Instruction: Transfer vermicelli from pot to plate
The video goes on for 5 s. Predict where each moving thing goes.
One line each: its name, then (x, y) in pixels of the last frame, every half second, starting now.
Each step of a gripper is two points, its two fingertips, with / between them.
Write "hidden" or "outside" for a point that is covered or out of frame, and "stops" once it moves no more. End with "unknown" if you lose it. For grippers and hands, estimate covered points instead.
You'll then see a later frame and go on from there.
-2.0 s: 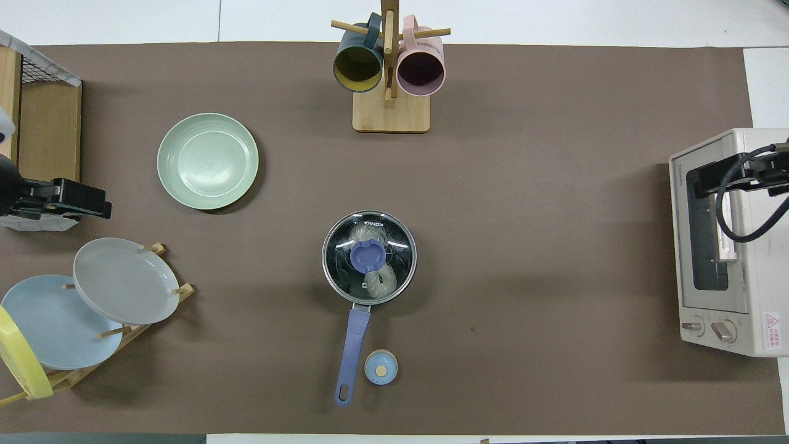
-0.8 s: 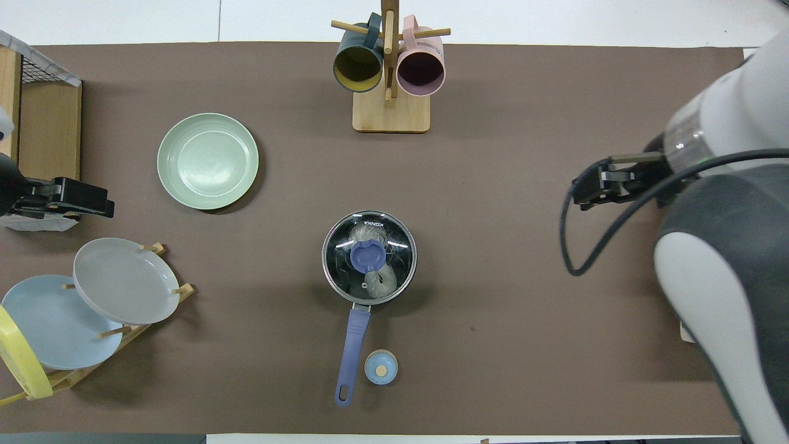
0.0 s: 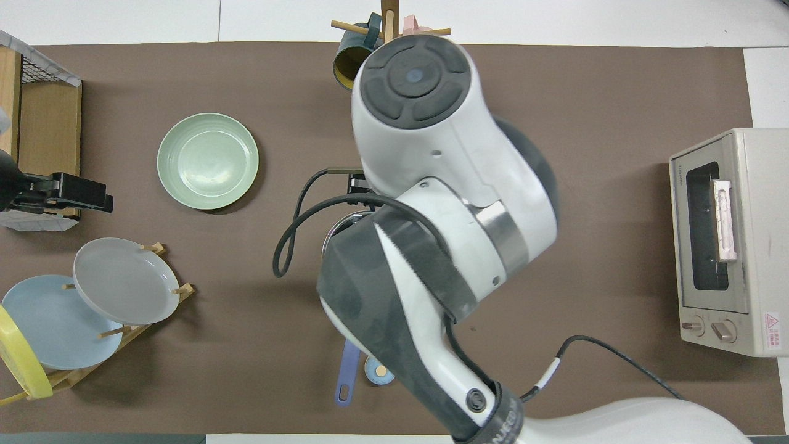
glass pot lid with blue knob: (369, 257) hidden hidden hidden hidden hidden hidden hidden (437, 194) (523, 174) (567, 172)
robot's left gripper: (103, 202)/(36, 204) (99, 195)/(32, 197) (98, 194)/(31, 197) (96, 193)/(28, 196) (92, 189)/(25, 192) (94, 189)/(27, 192) (98, 190)/(31, 193) (101, 191)/(35, 193) (122, 187)/(55, 190) (260, 214)/(198, 220) (372, 243)/(320, 255)
robot's right gripper: (436, 207)/(376, 203) (382, 229)/(327, 226) (385, 242)/(335, 245) (390, 257)/(341, 262) (387, 262)/(344, 267) (386, 258)/(346, 262) (385, 257)/(351, 261) (393, 239)/(355, 242) (463, 194)/(424, 200) (546, 167)/(509, 175) (595, 168)/(562, 176)

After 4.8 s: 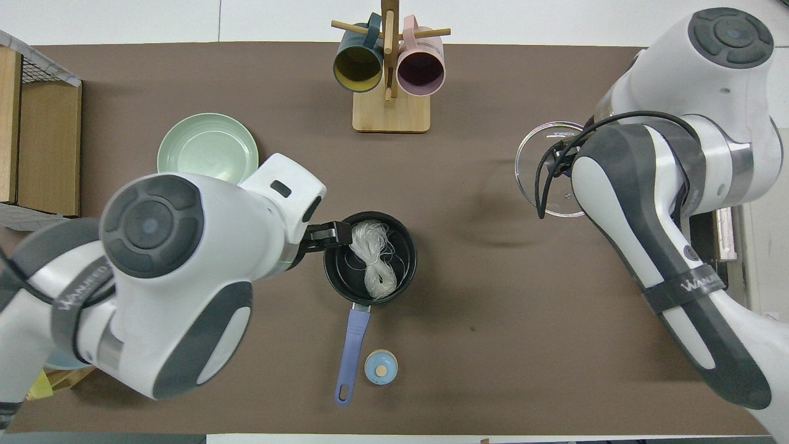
white vermicelli bundle: (372, 259) (372, 259) (372, 259) hidden hidden hidden hidden (324, 235) (234, 194) (182, 152) (196, 143)
robot's left gripper: (332, 235)/(275, 245) (385, 240)/(337, 253) (394, 257)/(349, 267) (400, 269)/(356, 276) (390, 267)/(369, 270) (378, 262)/(370, 263) (363, 251)/(357, 252) (332, 240)/(325, 241) (214, 198)/(206, 199) (164, 152)/(157, 152) (190, 145)/(184, 146)
robot's right gripper: (588, 162)/(553, 171) (594, 172)/(562, 180) (597, 167)/(566, 174) (594, 170)/(564, 177) (602, 163)/(559, 171) (630, 151)/(580, 162) (668, 158)/(608, 169) (715, 209)/(646, 222) (740, 230)/(668, 242) (744, 242)/(672, 253) (750, 224)/(681, 225)

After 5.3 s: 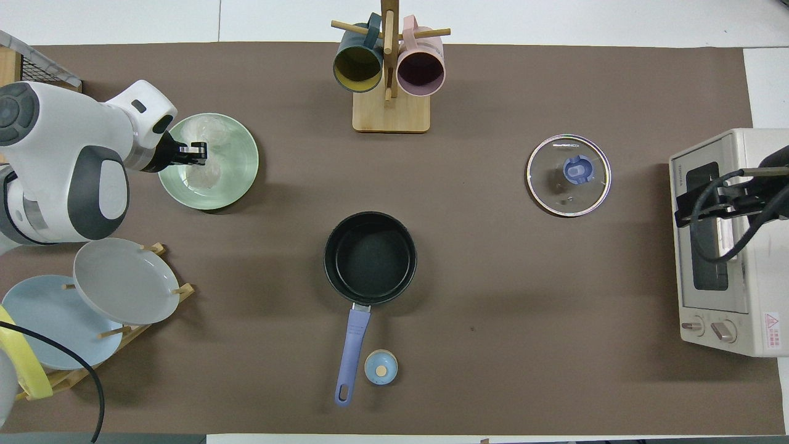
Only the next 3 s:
robot's left gripper: (197, 156)/(191, 157) (201, 157)/(196, 158) (207, 160)/(194, 160) (187, 160)/(138, 161) (110, 181)/(43, 188) (111, 224)/(42, 231) (97, 201)/(25, 208)

